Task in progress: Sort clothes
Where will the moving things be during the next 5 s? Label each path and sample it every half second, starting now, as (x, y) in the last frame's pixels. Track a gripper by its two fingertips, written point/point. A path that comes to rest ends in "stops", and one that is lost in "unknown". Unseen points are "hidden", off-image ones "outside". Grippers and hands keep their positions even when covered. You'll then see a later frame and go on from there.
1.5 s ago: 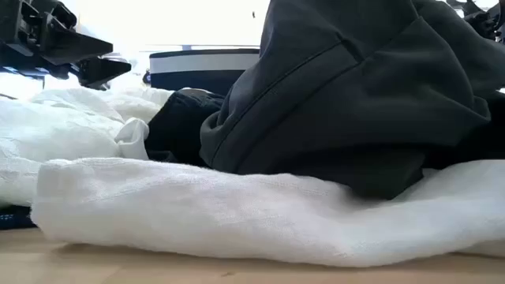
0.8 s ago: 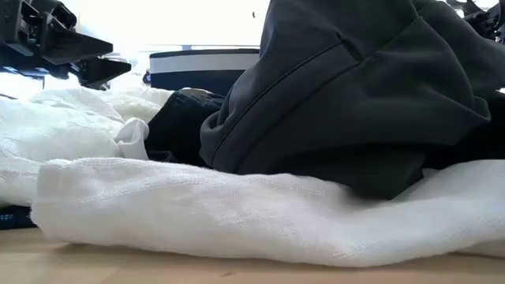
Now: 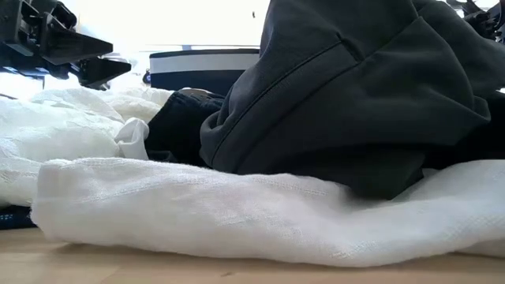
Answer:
dark gray garment: (359, 95) (359, 95) (359, 95) (359, 95) (359, 95) (359, 95) (356, 97) (352, 99) (350, 101) (353, 104) (355, 105)
black garment: (466, 134) (466, 134) (466, 134) (466, 134) (466, 134) (466, 134) (400, 113) (318, 88) (252, 67) hidden (262, 12)
robot's right gripper: (390, 91)/(385, 89) (390, 91)/(384, 89) outside outside outside (373, 12)/(376, 35) (368, 132)/(374, 140) (340, 14)/(340, 15) outside outside outside

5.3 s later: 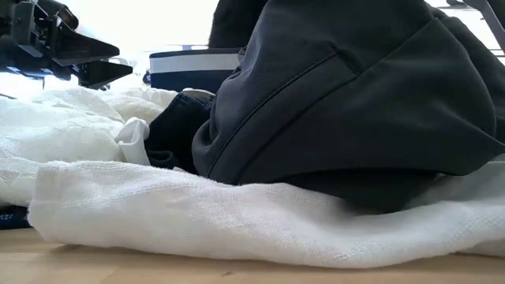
dark gray garment: (355, 105) (355, 105) (355, 105) (355, 105) (355, 105) (355, 105) (356, 105) (362, 108) (366, 110) stops
black garment: (243, 21) (246, 57) hidden hidden hidden hidden hidden hidden hidden hidden hidden
small dark garment: hidden hidden hidden hidden hidden hidden (253, 59) (264, 38) (272, 22) hidden hidden
robot's right gripper: outside (249, 55)/(254, 60) (267, 15)/(272, 23) (343, 20)/(345, 34) (382, 132)/(385, 143) (357, 164)/(358, 165) (338, 33)/(338, 33) outside (272, 27)/(272, 27) (297, 72)/(305, 79) outside/(314, 6)

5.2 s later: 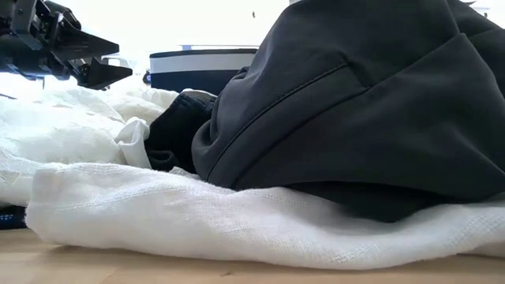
dark gray garment: (366, 110) (366, 110) (366, 110) (366, 111) (364, 109) (363, 58) (306, 39) (251, 25) (224, 46) hidden hidden
white woven cloth: (267, 211) (267, 211) (267, 211) (267, 211) (267, 210) (267, 205) (268, 202) stops
robot's right gripper: outside (338, 74)/(338, 90) (334, 80)/(332, 94) (335, 121)/(331, 133) (318, 72)/(318, 74) outside outside outside (226, 9)/(226, 9) (282, 116)/(283, 116) (286, 104)/(289, 107)

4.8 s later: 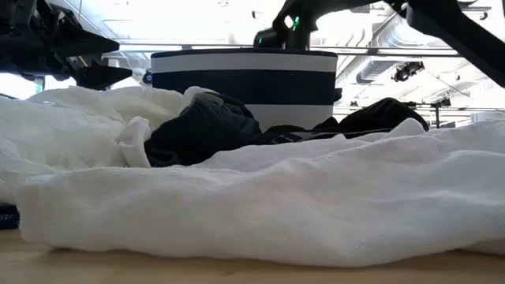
black garment with light trim: (355, 128) (355, 128) (355, 128) (367, 123) (376, 120) (376, 120) (376, 120) (376, 120) (376, 120) (371, 123) (368, 108)
striped basket: (244, 99) (244, 99) (244, 99) (255, 97) (262, 95) (259, 96) (254, 98) (250, 100) stops
white woven cloth: (268, 200) (268, 200) (268, 200) (264, 205) (260, 209) stops
robot's right gripper: (292, 120)/(294, 122) (284, 78)/(288, 82) (219, 52)/(221, 57) (271, 174)/(277, 176) (260, 111)/(264, 114) outside/(276, 11) (263, 92)/(264, 93) (270, 50)/(271, 55) (352, 62)/(350, 71) (359, 136)/(364, 148) (375, 122)/(376, 123)

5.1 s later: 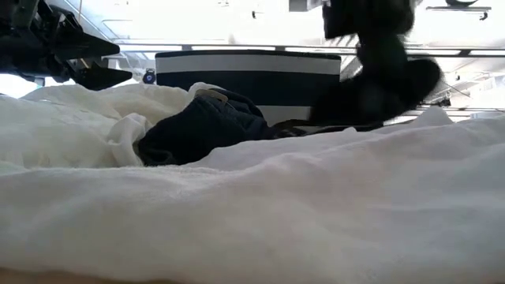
black garment with light trim: (369, 98) hidden (287, 12) (275, 46) hidden hidden hidden hidden hidden hidden hidden
striped basket: (248, 100) (248, 100) (248, 100) (248, 100) (248, 100) (248, 100) (250, 100) (257, 99) (261, 99) (261, 99) (249, 100)
robot's right gripper: (358, 75)/(358, 76) outside outside (274, 22)/(274, 22) (297, 96)/(297, 96) (294, 84)/(301, 85) (257, 104)/(263, 112) (288, 157)/(297, 161) (291, 103)/(300, 105) (285, 161)/(296, 162) (265, 147)/(275, 152)

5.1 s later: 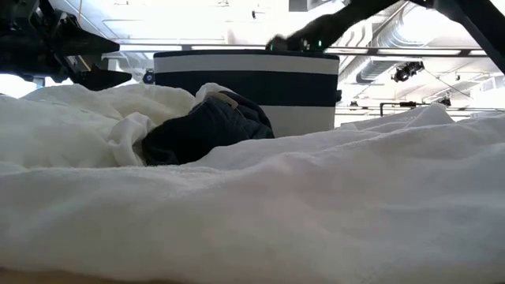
navy garment: (210, 131) (210, 131) (210, 131) (210, 131) (205, 127) (232, 65) (261, 10) (278, 38) hidden hidden hidden
cream garment: (88, 139) (88, 139) (88, 139) (88, 139) (86, 138) (102, 126) (114, 136) stops
robot's right gripper: (258, 130)/(268, 136) (267, 1)/(271, 13) outside (237, 108)/(262, 130) (226, 144)/(228, 146) outside outside (271, 36)/(272, 37) (262, 86)/(263, 88) (260, 57)/(268, 72) (252, 66)/(260, 76)

